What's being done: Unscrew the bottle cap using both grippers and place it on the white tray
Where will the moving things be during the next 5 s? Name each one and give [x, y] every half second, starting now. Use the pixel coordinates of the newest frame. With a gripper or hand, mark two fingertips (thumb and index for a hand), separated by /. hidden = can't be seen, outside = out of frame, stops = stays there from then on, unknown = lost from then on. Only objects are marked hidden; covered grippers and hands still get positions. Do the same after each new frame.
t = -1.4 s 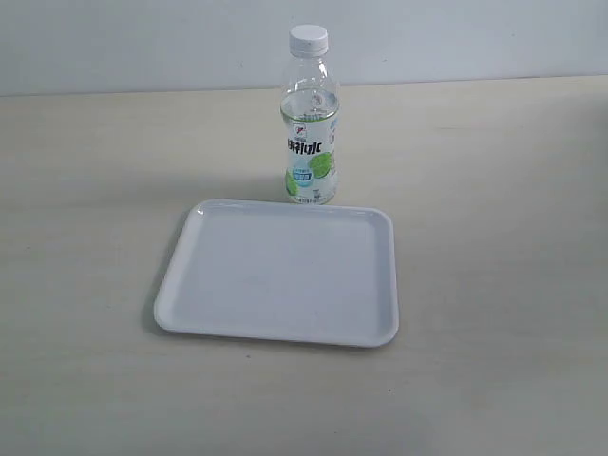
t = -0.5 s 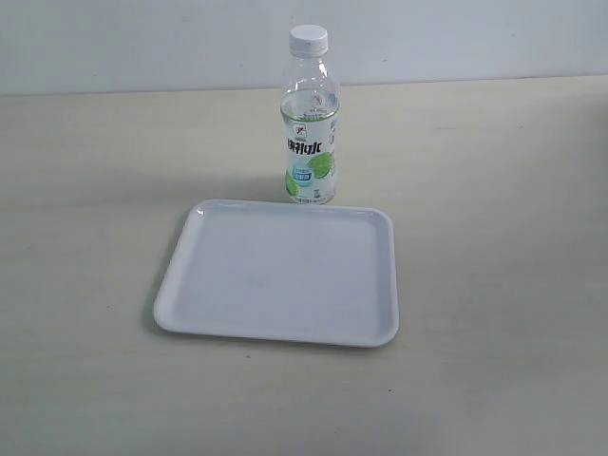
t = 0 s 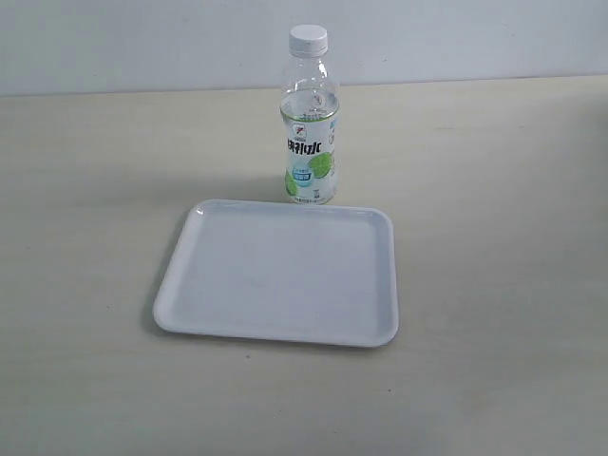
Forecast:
clear plastic bottle with green label: [310, 122] [310, 122] [310, 122] [310, 122] [310, 122] [310, 122] [310, 122] [313, 123] [320, 125] [326, 129] [325, 129]
white bottle cap: [309, 39] [309, 39] [309, 39] [309, 39] [309, 39] [309, 39] [309, 39] [314, 42] [326, 49] [337, 60] [335, 59]
robot's left gripper: outside outside [168, 101]/[169, 101] [262, 130]/[306, 173] [299, 128]/[341, 173] [303, 125]/[349, 162] [318, 119]/[365, 159] [320, 128]/[359, 160] [325, 131]/[353, 154] [335, 129]/[359, 161] [335, 129]/[359, 161]

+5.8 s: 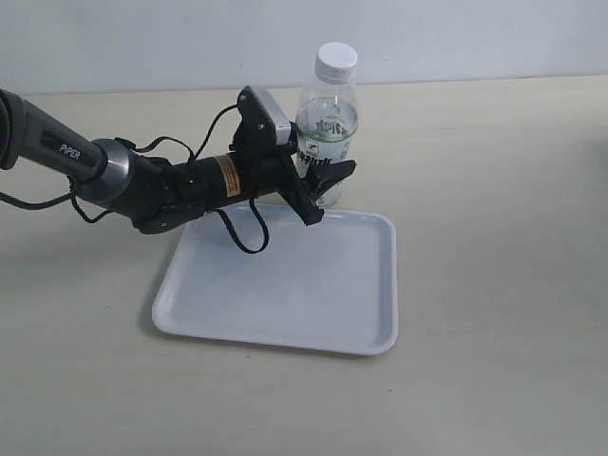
robot's right gripper: outside outside outside outside [310, 46]/[359, 36] [314, 67]/[360, 52] [320, 66]/[353, 55] [320, 67]/[351, 54] [325, 73]/[345, 49] [331, 78]/[338, 46] [339, 81]/[331, 45]

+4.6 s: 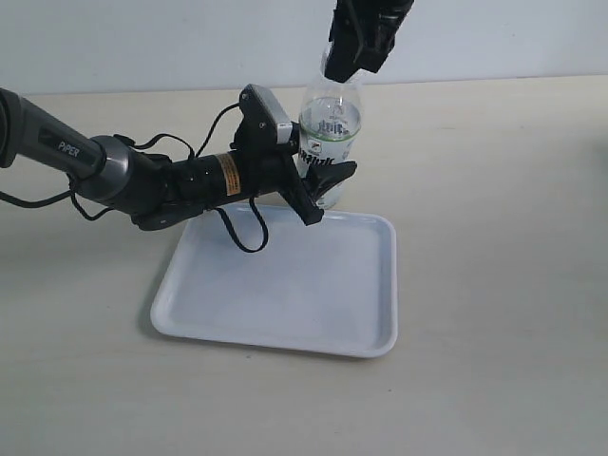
robot's right gripper: [333, 79]/[337, 46] [342, 81]/[329, 45] [356, 79]/[324, 47] [346, 78]/[335, 21] [315, 62]/[362, 39] [327, 67]/[368, 47] [328, 65]/[359, 51] [332, 70]/[354, 47] [344, 77]/[342, 42] [357, 76]/[330, 41] [361, 73]/[326, 43]

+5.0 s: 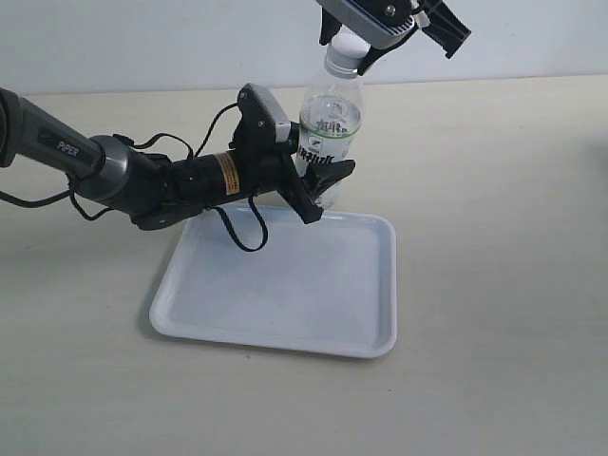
robot's right gripper: [361, 73]/[326, 43] [361, 71]/[326, 41] [361, 71]/[326, 41] [359, 71]/[324, 40] [352, 78]/[306, 33] [349, 90]/[303, 20] [309, 78]/[347, 33] [304, 66]/[365, 44] [314, 66]/[374, 42] [322, 61]/[360, 48] [322, 59]/[357, 48]

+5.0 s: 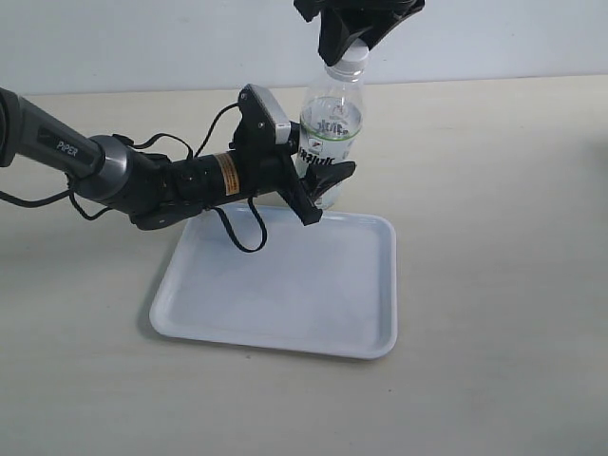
clear plastic bottle with green label: [330, 128] [329, 128] [328, 128] [327, 127] [325, 124] [314, 120] [303, 118] stops
white bottle cap: [348, 53] [346, 51] [344, 50] [341, 43] [337, 35] hidden [354, 164] [344, 211] [335, 259] [331, 281] [331, 287]
robot's left gripper: [339, 136]/[361, 169] [339, 136]/[362, 168] [339, 136]/[362, 168] [338, 135]/[361, 167] [337, 135]/[360, 166] [325, 127]/[352, 153] [314, 125]/[341, 146] stops
robot's right gripper: [322, 59]/[357, 48] [326, 64]/[351, 42] [338, 71]/[337, 35] [352, 70]/[323, 35] [343, 20]/outside [334, 20]/outside [326, 218]/[351, 200] [301, 284]/[327, 264] [300, 290]/[327, 271] [301, 293]/[328, 274] [301, 295]/[329, 275]

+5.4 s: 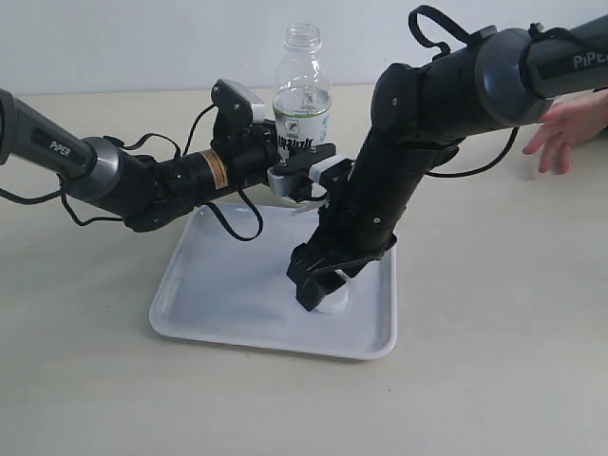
human hand: [536, 120]/[524, 152] [528, 99]/[518, 129] outside outside outside outside outside outside outside outside outside
robot's left gripper: [313, 125]/[340, 146] [313, 125]/[340, 146] [310, 120]/[350, 155] [282, 128]/[317, 169] [212, 148]/[212, 148] outside outside outside outside outside outside
robot's right gripper: [296, 305]/[337, 276] [289, 259]/[332, 231] [279, 237]/[324, 211] [278, 207]/[325, 179] [365, 106]/[365, 106] [513, 64]/[514, 64] [508, 92]/[509, 92] [506, 103]/[506, 103] [505, 110]/[505, 109] [499, 136]/[500, 136] [499, 135]/[500, 135]

